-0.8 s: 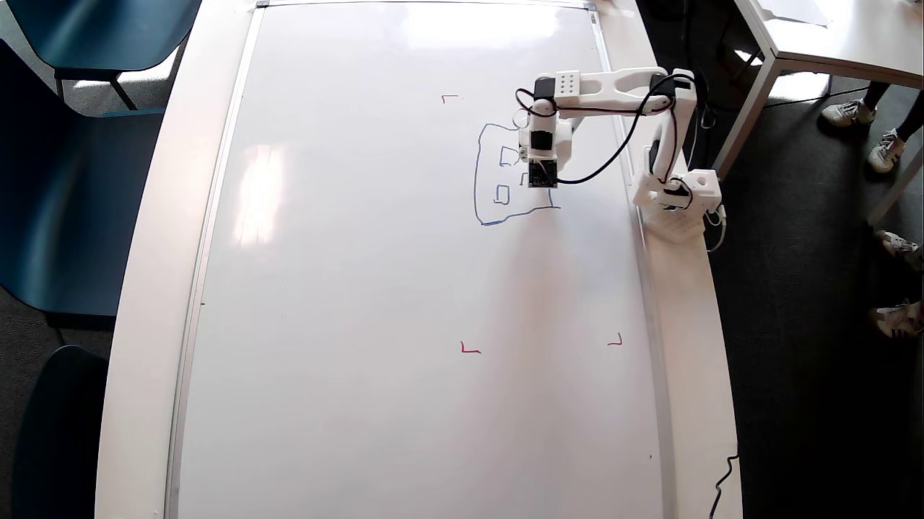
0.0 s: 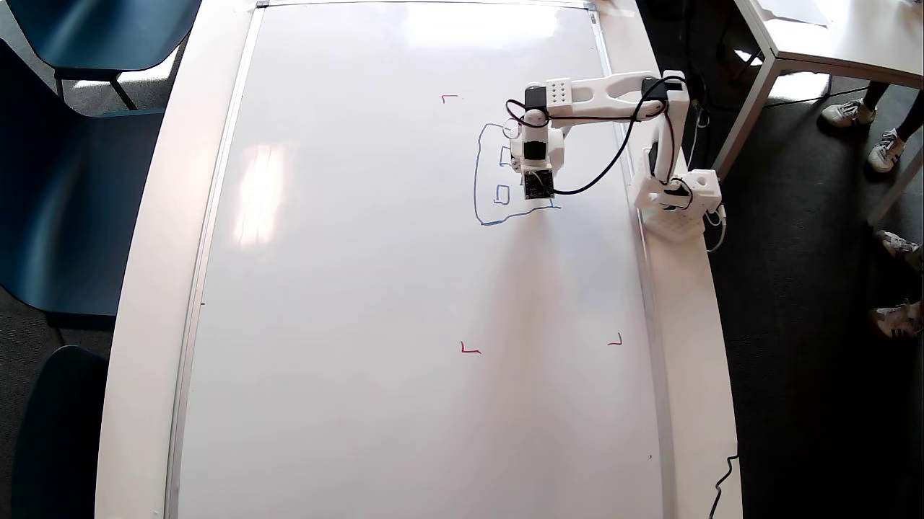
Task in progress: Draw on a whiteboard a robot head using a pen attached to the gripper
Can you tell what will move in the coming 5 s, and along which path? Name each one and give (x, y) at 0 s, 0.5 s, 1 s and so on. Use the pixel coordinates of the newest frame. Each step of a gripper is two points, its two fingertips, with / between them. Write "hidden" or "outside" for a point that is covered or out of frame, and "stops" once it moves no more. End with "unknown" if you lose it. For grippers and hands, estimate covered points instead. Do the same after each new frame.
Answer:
marker pen: (518, 160) (508, 157) (508, 140) (486, 141) (477, 149) (469, 151) (460, 150) (453, 161) (451, 161) (452, 147) (455, 141)
gripper: (528, 190)/(528, 189) (517, 190)/(517, 189) (513, 171)/(513, 171) (496, 172)/(496, 172) (481, 175)/(481, 175) (480, 180)/(480, 180) (468, 184)/(468, 184) (460, 196)/(460, 196) (460, 199)/(460, 199) (461, 181)/(461, 181) (464, 173)/(464, 173)

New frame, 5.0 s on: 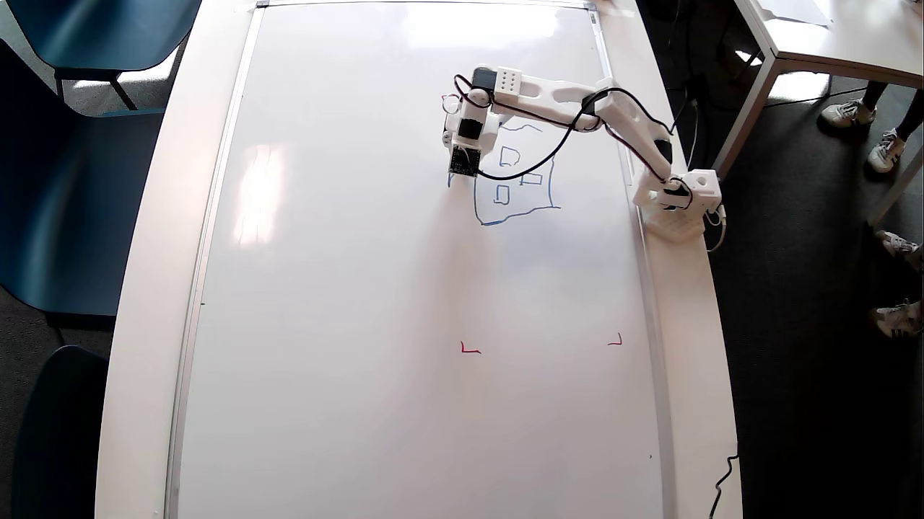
marker pen: (455, 141) (459, 144) (478, 126) (497, 107) (522, 122) (547, 146) (532, 133) (543, 105) (602, 89) (628, 68) (625, 61)
gripper: (464, 173)/(464, 173) (468, 177)/(468, 177) (465, 180)/(465, 180) (484, 122)/(484, 122) (534, 155)/(534, 154) (538, 170)/(538, 170) (514, 154)/(514, 154) (533, 119)/(533, 119) (600, 96)/(600, 96) (611, 72)/(611, 72) (566, 91)/(566, 91)

